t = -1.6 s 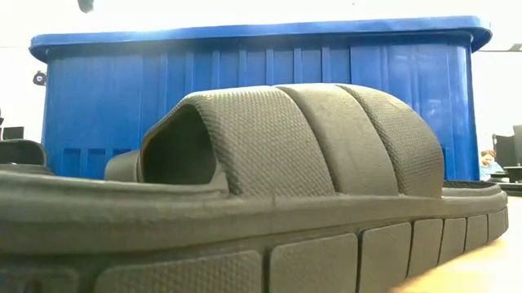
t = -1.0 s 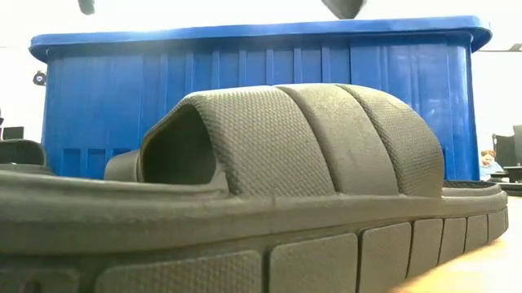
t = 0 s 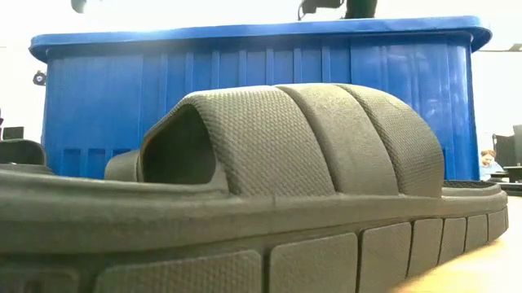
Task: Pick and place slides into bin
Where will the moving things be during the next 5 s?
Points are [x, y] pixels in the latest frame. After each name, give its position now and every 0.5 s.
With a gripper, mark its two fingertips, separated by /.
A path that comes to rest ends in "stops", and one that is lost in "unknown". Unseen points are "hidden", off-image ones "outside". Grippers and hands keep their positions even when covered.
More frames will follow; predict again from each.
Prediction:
right gripper: [347, 106]/[367, 106] [345, 117]/[366, 117] [344, 128]/[364, 128] [343, 138]/[363, 138] [341, 138]/[356, 138] [342, 134]/[351, 134] [346, 121]/[354, 121] [350, 98]/[358, 98] outside outside outside

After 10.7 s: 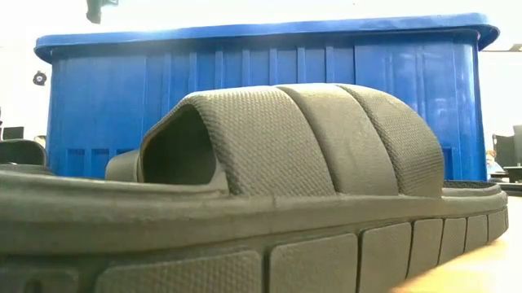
right gripper: outside outside outside outside outside outside outside [302, 81]/[310, 81] [281, 122]/[290, 122] [285, 146]/[294, 146] [285, 146]/[294, 146]

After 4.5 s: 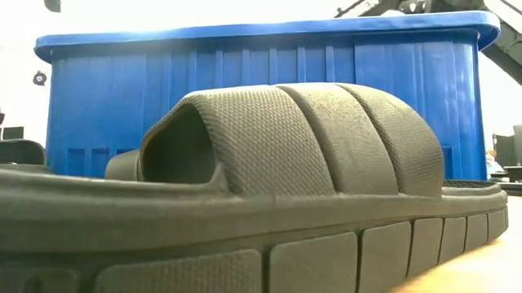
right gripper: [285, 146]/[294, 146] [285, 146]/[294, 146] [279, 146]/[295, 146] [273, 139]/[294, 139] [269, 134]/[294, 134] [271, 126]/[295, 126] [279, 69]/[296, 69] [298, 2]/[302, 1] [319, 2]/[324, 1] [341, 2]/[346, 1] [346, 3]/[351, 1]

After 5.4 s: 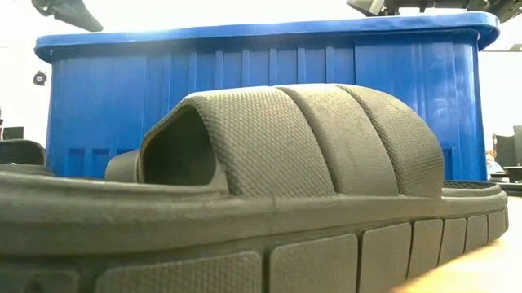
left gripper: [99, 31]/[103, 28] [65, 34]/[73, 29] [62, 57]/[75, 52] [59, 80]/[76, 75] [57, 98]/[77, 94] outside outside outside [125, 102]/[144, 102] [105, 119]/[130, 119] [90, 130]/[114, 130]
right gripper: [346, 3]/[351, 2] [349, 7]/[353, 5] [349, 8]/[353, 5] [349, 9]/[353, 6] [349, 11]/[353, 6] [353, 15]/[350, 2] [357, 18]/[349, 0] [353, 20]/[345, 0] [351, 21]/[343, 0] [347, 15]/[344, 2] [341, 11]/[344, 9]

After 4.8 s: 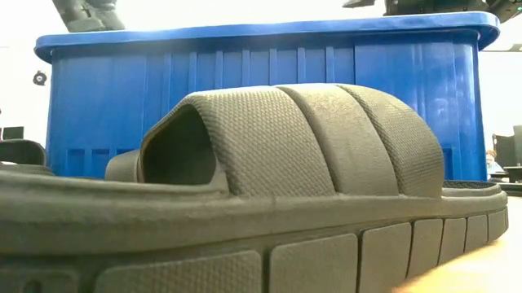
pink slide sandal: hidden hidden hidden hidden hidden hidden hidden [59, 136] [59, 98] [95, 61] [138, 22]
left gripper: [98, 126]/[122, 126] [84, 141]/[110, 141] [73, 159]/[102, 159] [75, 162]/[97, 162] [77, 165]/[91, 165] [77, 167]/[87, 167] [76, 161]/[84, 161] [69, 136]/[77, 136] [67, 98]/[75, 97] [97, 59]/[105, 56] [135, 19]/[143, 15]

